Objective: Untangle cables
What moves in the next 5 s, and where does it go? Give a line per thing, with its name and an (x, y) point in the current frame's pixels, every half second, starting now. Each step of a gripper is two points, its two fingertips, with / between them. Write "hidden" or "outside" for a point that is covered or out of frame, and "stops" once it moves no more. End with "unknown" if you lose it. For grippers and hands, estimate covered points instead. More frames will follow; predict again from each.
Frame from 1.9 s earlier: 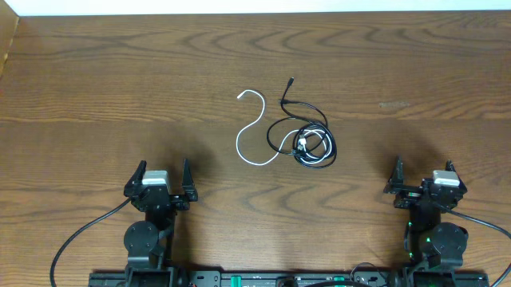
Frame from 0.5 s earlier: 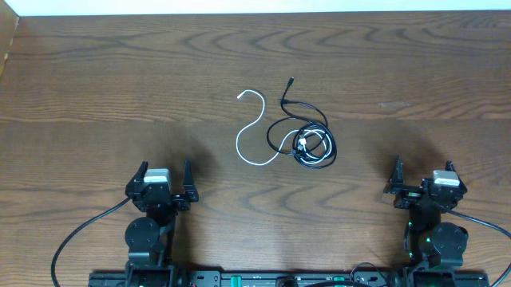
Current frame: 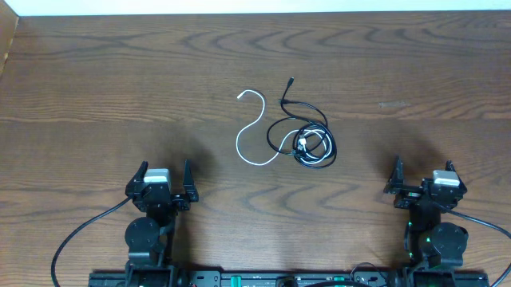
white cable: (283, 137) (283, 137) (283, 137) (283, 137) (283, 137) (283, 137) (283, 137) (283, 137) (282, 141) (281, 144) (275, 146)
black cable with silver USB plug: (313, 139) (313, 139) (313, 139) (313, 139) (313, 139) (313, 139) (313, 139) (313, 139) (312, 142) (310, 145) (303, 145)
thin black cable: (295, 129) (295, 129) (295, 129) (295, 129) (295, 129) (295, 129) (295, 129) (295, 129) (292, 129) (289, 128) (282, 128)
robot's left gripper: (148, 163)/(187, 162) (148, 163)/(187, 162) (153, 170)/(189, 167) (158, 167)/(194, 162) (160, 175)/(197, 168) (161, 154)/(197, 147) (189, 123)/(227, 123) (262, 137)/(291, 139) (278, 157)/(297, 150) (281, 124)/(282, 124) (273, 109)/(275, 108)
robot's right gripper: (398, 158)/(444, 163) (398, 158)/(444, 163) (398, 158)/(443, 164) (394, 157)/(438, 162) (379, 146)/(421, 146) (371, 143)/(411, 141) (370, 143)/(410, 141) (370, 144)/(410, 141) (370, 144)/(410, 141) (358, 145)/(391, 143) (306, 152)/(328, 144)

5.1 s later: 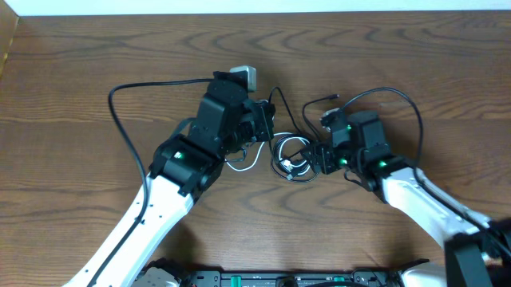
white cable: (273, 147) (257, 143) (277, 158) (297, 173) (297, 170) (297, 168) (297, 167) (297, 167) (297, 166) stops
black cable with silver USB plug: (302, 145) (292, 143) (319, 146) (345, 149) (338, 148) (330, 147) (329, 147) stops
thin black cable: (280, 128) (266, 129) (235, 128) (204, 128) (225, 138) (246, 149) (247, 151) (247, 151) (251, 151) stops
robot's left gripper: (272, 107)/(274, 107) (254, 106)/(256, 106) (173, 120)/(175, 119) (141, 99)/(143, 98) (198, 123)/(225, 114) (255, 113)/(281, 112) (269, 124)/(288, 124) (290, 131)/(293, 131) (286, 118)/(300, 120) (298, 112)/(312, 113) (282, 120)/(295, 121)
robot's right gripper: (302, 151)/(322, 143) (308, 144)/(309, 144) (358, 150)/(358, 150) (424, 134)/(424, 134) (335, 131)/(356, 130) (325, 139)/(345, 136) (327, 139)/(347, 137) stops

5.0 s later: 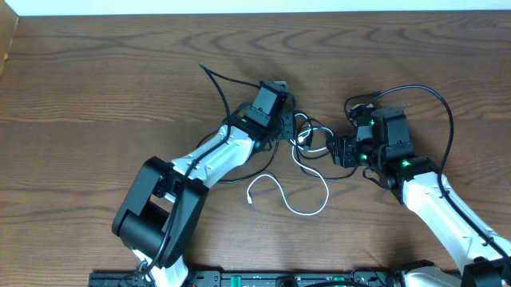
white cable: (298, 162) (299, 161) (301, 160) (301, 161) (296, 163) (282, 163) (275, 162) (281, 162) (286, 145) (279, 128) (249, 122)
black cable with silver USB plug: (327, 143) (328, 143) (328, 143) (322, 145) (312, 152) (297, 152) (289, 150) (292, 148) (300, 138) (282, 121) (234, 104)
thin black cable: (252, 151) (252, 150) (251, 149) (267, 148) (267, 149) (258, 150) (254, 151) (257, 148) (258, 144) (224, 131) (188, 131)
robot's left gripper: (282, 120)/(295, 121) (279, 122)/(292, 122) (293, 130)/(294, 130) (304, 124)/(305, 124) (319, 122)/(320, 122) (292, 109)/(293, 109) (278, 103)/(280, 103) (282, 98)/(284, 98) (311, 106)/(312, 106) (206, 78)/(207, 78) (182, 76)/(183, 75)
robot's right gripper: (328, 143)/(348, 140) (328, 143)/(348, 140) (327, 143)/(349, 140) (318, 126)/(339, 122) (314, 132)/(334, 131) (306, 138)/(327, 135) (304, 139)/(329, 134) (307, 137)/(335, 133) (316, 138)/(342, 135) (347, 145)/(375, 150) (381, 156)/(381, 156)

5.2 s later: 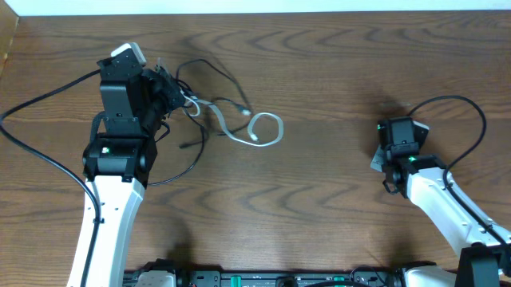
white cable: (233, 121) (277, 123) (290, 135) (308, 141) (314, 144) (317, 143) (318, 143) (318, 143) (321, 143) (334, 140) (343, 113)
black cable with silver USB plug: (212, 97) (262, 124) (283, 133) (299, 137) (303, 138) (304, 138) (304, 138) (304, 138) (304, 137) (302, 133) (300, 127)
thin black cable: (179, 135) (220, 142) (237, 144) (246, 142) (255, 134) (260, 136) (258, 135) (255, 133) (248, 129) (227, 121) (227, 140)
robot's left gripper: (166, 75)/(167, 74) (271, 100)/(272, 100) (299, 116)/(300, 116) (306, 127)/(307, 128) (267, 108)/(268, 108) (292, 145)/(300, 146) (292, 148)/(303, 149) (291, 143)/(303, 145) (293, 145)/(294, 145) (204, 97)/(205, 97) (224, 114)/(225, 114)
robot's right gripper: (395, 159)/(395, 159) (311, 124)/(328, 118) (292, 135)/(306, 124) (316, 133)/(336, 136) (328, 132)/(355, 137) (346, 153)/(347, 153) (344, 153)/(344, 153) (344, 153)/(344, 153) (346, 152)/(346, 152) (393, 151)/(393, 151) (392, 63)/(392, 63)

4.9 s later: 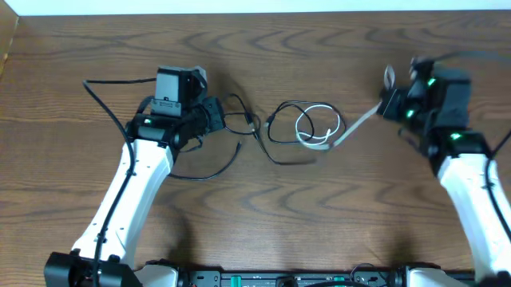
white cable: (339, 121) (356, 78) (396, 72) (420, 115) (424, 143) (423, 147) (421, 150) (418, 156) stops
black cable with silver USB plug: (297, 130) (313, 115) (329, 128) stops
thin black cable: (224, 139) (241, 145) (246, 146) stops
robot's left gripper: (220, 111)/(221, 111) (244, 128)/(246, 128) (249, 131)/(251, 130) stops
robot's right gripper: (382, 90)/(382, 90) outside outside outside (445, 93)/(493, 105) (410, 136)/(449, 149) (412, 156)/(431, 163) (410, 170)/(426, 177) (408, 169)/(428, 178) (422, 142)/(443, 153) (429, 124)/(450, 135)

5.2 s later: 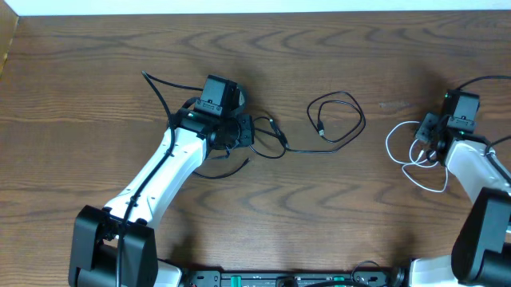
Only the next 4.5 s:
white cable: (418, 156) (442, 154) (465, 151) (480, 152) (484, 153) (484, 153) (484, 154) (484, 155) stops
black cable with silver USB plug: (329, 128) (329, 128) (329, 128) (329, 128) (329, 128) (329, 128) (363, 126) (450, 119) (486, 123) (487, 127)
thin black cable: (246, 146) (246, 146) (246, 146) (246, 146) (245, 146) (243, 147) (242, 149) (244, 150) (247, 146) (270, 152)
robot's left gripper: (249, 134)/(250, 134) (249, 134)/(250, 134) (249, 134)/(250, 134) (249, 134)/(250, 134) (245, 134)/(247, 134) (238, 136)/(240, 135) (237, 137)/(239, 137) (237, 137)/(239, 137) (238, 137)/(239, 137) (315, 105)/(326, 110)
robot's right gripper: (428, 125)/(451, 135) (427, 141)/(442, 146) (493, 132)/(493, 132) (463, 108)/(489, 131) (361, 123)/(390, 130) (334, 138)/(359, 144) (371, 148)/(371, 148) (497, 85)/(497, 85) outside (450, 87)/(479, 103)

